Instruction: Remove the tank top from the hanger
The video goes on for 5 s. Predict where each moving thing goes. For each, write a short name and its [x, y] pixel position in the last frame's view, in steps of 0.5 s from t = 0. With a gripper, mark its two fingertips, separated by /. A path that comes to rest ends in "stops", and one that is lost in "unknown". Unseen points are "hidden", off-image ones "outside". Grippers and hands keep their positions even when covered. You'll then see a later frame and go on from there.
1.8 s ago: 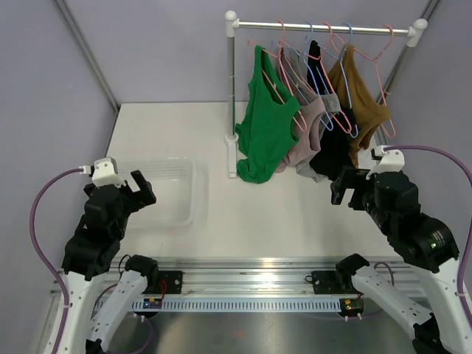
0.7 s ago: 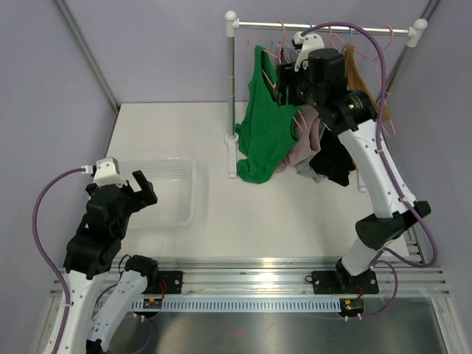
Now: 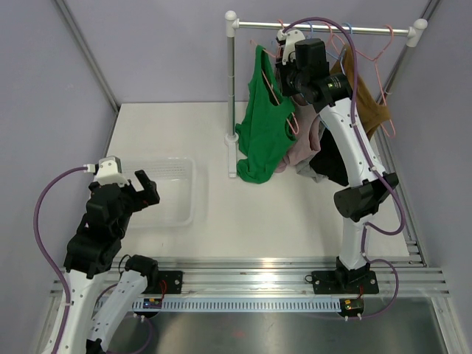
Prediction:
green tank top: [264, 127] [266, 128] [271, 132] [285, 171] [286, 203] [283, 212] [281, 213] [273, 211] [275, 223] [272, 229] [269, 230]
pink hanger: [278, 74] [283, 77] [290, 89] [310, 136] [305, 168] [298, 178] [297, 182] [296, 191] [294, 158] [306, 113] [297, 104]
robot's left gripper: [125, 190]/[154, 182] [126, 190]/[154, 182] [127, 189]/[156, 182] [153, 174]/[180, 173] [198, 163]/[223, 173] [237, 160]/[262, 175] [253, 155]/[254, 155] [207, 147]/[207, 147] [228, 174]/[229, 174] [231, 203]/[239, 207] [180, 190]/[208, 196]
robot's right gripper: [279, 85]/[281, 84] [282, 77]/[282, 77] [296, 97]/[296, 97] [312, 150]/[312, 150] [310, 183]/[310, 183] [302, 189]/[302, 189] [303, 192]/[303, 192] [301, 208]/[301, 208] [302, 188]/[302, 188] [307, 129]/[307, 129] [299, 122]/[299, 122]

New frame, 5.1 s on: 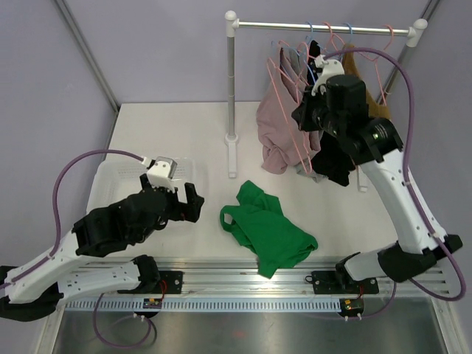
green tank top: [268, 230] [268, 230] [268, 230] [268, 230] [268, 230] [268, 227] [221, 173] [168, 190] [143, 203] stops
pink hanger: [294, 103] [277, 72] stops
robot's left gripper: [175, 192]/[203, 198] [169, 201]/[196, 208] [171, 200]/[199, 208] [227, 202]/[252, 215] [255, 218]/[276, 233] [263, 223]/[263, 223] [210, 153]/[210, 154] [132, 151]/[132, 151] [113, 176]/[145, 167] [143, 188]/[171, 187] [145, 185]/[172, 186]
robot's right gripper: [295, 114]/[295, 114] [276, 79]/[276, 79] [266, 86]/[284, 84] [299, 102]/[330, 98] [315, 172]/[341, 163] [317, 182]/[341, 169] [317, 180]/[341, 168] [313, 171]/[338, 161] [302, 140]/[330, 138] [314, 92]/[337, 91] [305, 88]/[314, 87]

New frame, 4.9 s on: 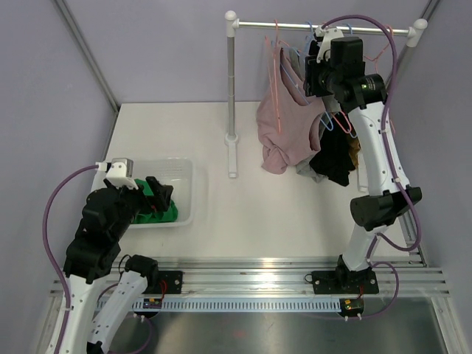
dusty pink tank top: [288, 119] [287, 120] [289, 116] [300, 139] [309, 195] [307, 212] [305, 218] [300, 213] [289, 208] [284, 231] [276, 232]
blue hanger: [305, 74] [302, 75] [307, 72] [322, 107] [336, 170] [333, 189] [330, 199] [323, 202] [313, 192] [305, 125] [299, 107]
robot's left gripper: [145, 186]/[172, 186] [147, 186]/[174, 186] [147, 186]/[174, 186] [152, 176]/[178, 178] [213, 163]/[239, 178] [274, 152]/[298, 170] [276, 147]/[282, 151] [270, 146]/[270, 146] [220, 139]/[220, 139] [252, 203]/[252, 203] [215, 194]/[240, 202]
robot's right gripper: [305, 87]/[317, 84] [304, 89]/[304, 89] [308, 82]/[308, 82] [324, 126]/[324, 126] [341, 192]/[341, 192] [332, 213]/[332, 213] [330, 218]/[330, 218] [328, 222]/[328, 222] [323, 222]/[323, 222] [301, 154]/[301, 154] [297, 120]/[297, 120]

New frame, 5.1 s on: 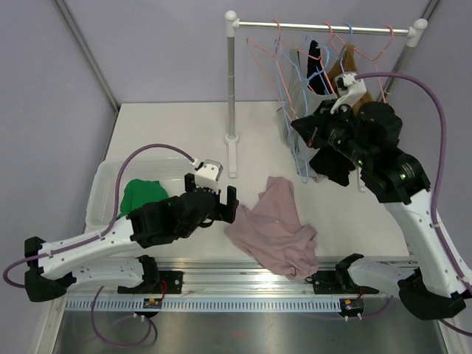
pink hanger: [275, 73] [275, 73] [276, 72] [278, 72] [277, 72] [285, 71] [280, 73] [279, 72] [281, 72] [276, 72] [277, 72]
dusty pink tank top: [275, 232] [275, 232] [275, 232] [275, 232] [275, 232] [275, 232] [282, 237] [236, 191] [173, 186] [155, 198] [157, 200]
blue hanger: [299, 105] [273, 81] [271, 77] [268, 72] [273, 72] [275, 68] [267, 72] [269, 71] [273, 71] [265, 71] [267, 71]
robot's left gripper: [210, 192]/[237, 201] [178, 197]/[206, 205] [167, 204]/[195, 212] [171, 204]/[199, 212] [210, 199]/[236, 209] [258, 212]/[281, 226] [281, 239]/[281, 240] [241, 184]/[242, 185] [160, 164]/[161, 164] [140, 192]/[155, 190] [129, 175]/[158, 167]
robot's right gripper: [295, 122]/[295, 122] [269, 98]/[269, 98] [264, 79]/[264, 79] [259, 85]/[269, 85] [266, 88]/[292, 86] [313, 152]/[340, 144] [316, 178]/[341, 168] [318, 180]/[343, 169] [312, 172]/[337, 162] [298, 151]/[324, 145] [328, 93]/[358, 94]

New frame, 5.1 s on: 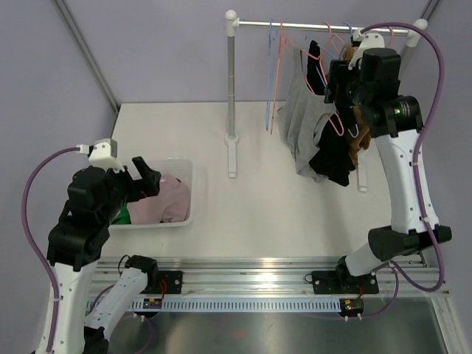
grey tank top: [305, 118] [305, 118] [303, 119] [307, 118] [318, 137] [322, 165] [313, 181] [307, 183] [271, 170] [282, 204] [279, 215]
pink hanger: [319, 77] [318, 76] [316, 75] [321, 78] [336, 111] [345, 154] [337, 180] [331, 182] [307, 180] [300, 132] [349, 66]
robot's left gripper: [131, 178]/[160, 173] [147, 193]/[173, 195] [150, 194]/[176, 197] [157, 187]/[182, 191] [189, 155]/[213, 167] [263, 152]/[286, 174] [281, 131]/[305, 148] [285, 143]/[285, 143] [199, 122]/[199, 122] [251, 199]/[251, 199] [218, 204]/[219, 205]
robot's right gripper: [327, 89]/[351, 89] [319, 83]/[328, 82] [317, 83]/[317, 83] [321, 81]/[321, 81] [340, 126]/[340, 126] [345, 166]/[345, 166] [331, 190]/[331, 190] [328, 190]/[328, 190] [316, 196]/[316, 196] [300, 165]/[300, 165] [340, 88]/[340, 88]

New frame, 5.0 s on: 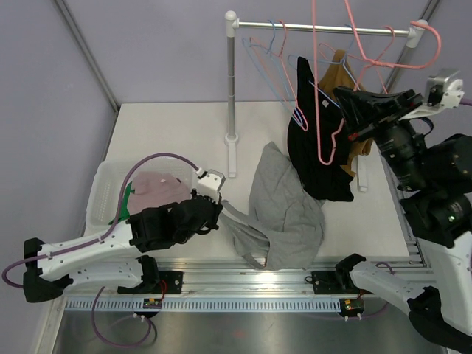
blue hanger: [274, 70] [270, 70] [272, 70] [271, 70] [269, 70] [267, 71] [262, 71] [266, 71] [268, 71] stops
grey tank top: [280, 215] [268, 218] [268, 218] [268, 218] [268, 218] [268, 217] [258, 207] [216, 175] [167, 162] [140, 182] [142, 188]
pink hanger: [350, 63] [331, 113] [315, 85] [303, 75] [300, 75] [297, 75] [296, 75] [298, 75] [299, 74] stops
robot's left gripper: [221, 206]/[222, 206] [179, 189]/[208, 196] [172, 196]/[200, 206] [176, 200]/[203, 212] [229, 203]/[254, 218] [258, 223]/[278, 238] [255, 215]/[256, 215] [195, 146]/[195, 146] [125, 117]/[126, 116] [110, 151]/[110, 151] [125, 190]/[126, 190]
robot's right gripper: [336, 87]/[336, 87] [331, 125]/[331, 125] [313, 83]/[313, 83] [298, 84]/[298, 84] [309, 77]/[336, 74] [327, 150]/[356, 140] [327, 174]/[352, 159] [328, 173]/[354, 157] [326, 169]/[352, 154] [322, 168]/[347, 154] [311, 160]/[335, 153]

